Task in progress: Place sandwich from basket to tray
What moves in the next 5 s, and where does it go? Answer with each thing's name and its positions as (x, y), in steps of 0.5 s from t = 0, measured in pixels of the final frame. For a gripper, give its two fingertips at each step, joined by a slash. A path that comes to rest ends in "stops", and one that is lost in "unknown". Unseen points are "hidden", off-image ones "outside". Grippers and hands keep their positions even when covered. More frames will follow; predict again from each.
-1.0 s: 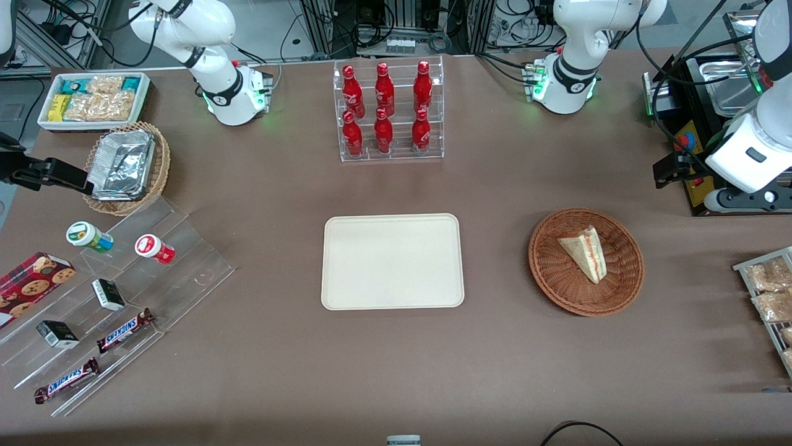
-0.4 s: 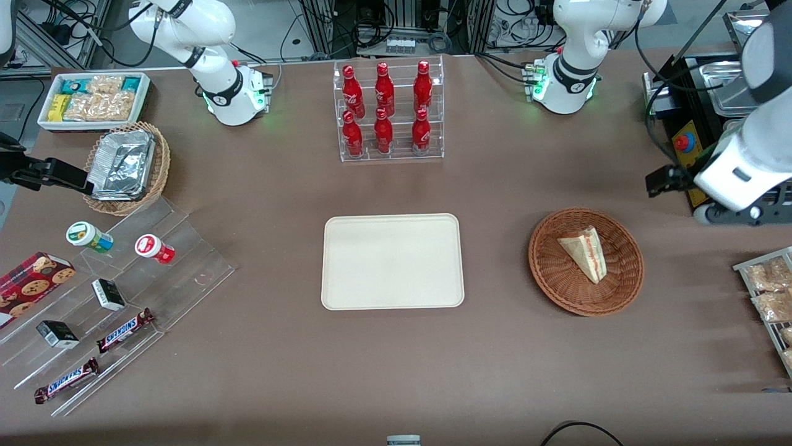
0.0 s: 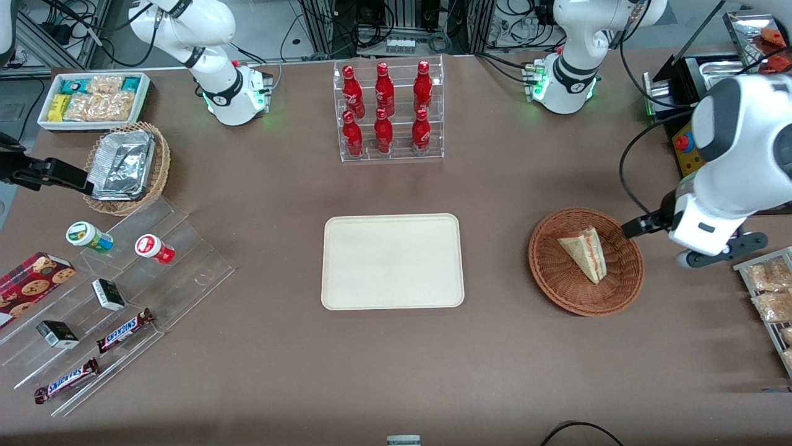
triangular sandwich: (585, 253) (585, 253) (585, 253) (585, 253) (585, 253) (587, 254) (562, 253) (503, 244) (446, 239) (401, 256) (394, 255)
gripper: (629, 233)/(670, 220) (599, 257)/(627, 237) (584, 250)/(610, 231) (580, 247)/(606, 228) (575, 249)/(599, 231) (581, 247)/(591, 240) (588, 236)/(594, 233) (516, 215)/(522, 213) (442, 216)/(448, 215) (400, 240)/(406, 240) (392, 241)/(398, 241)

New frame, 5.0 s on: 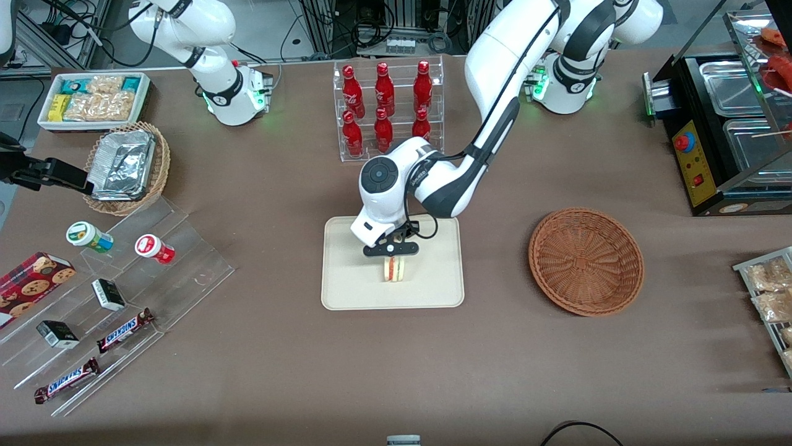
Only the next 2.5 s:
gripper: (392, 241)/(398, 241) (392, 242)/(400, 241) (385, 245)/(419, 239) (477, 212)/(521, 202) (597, 175)/(648, 171) (655, 150)/(708, 151)

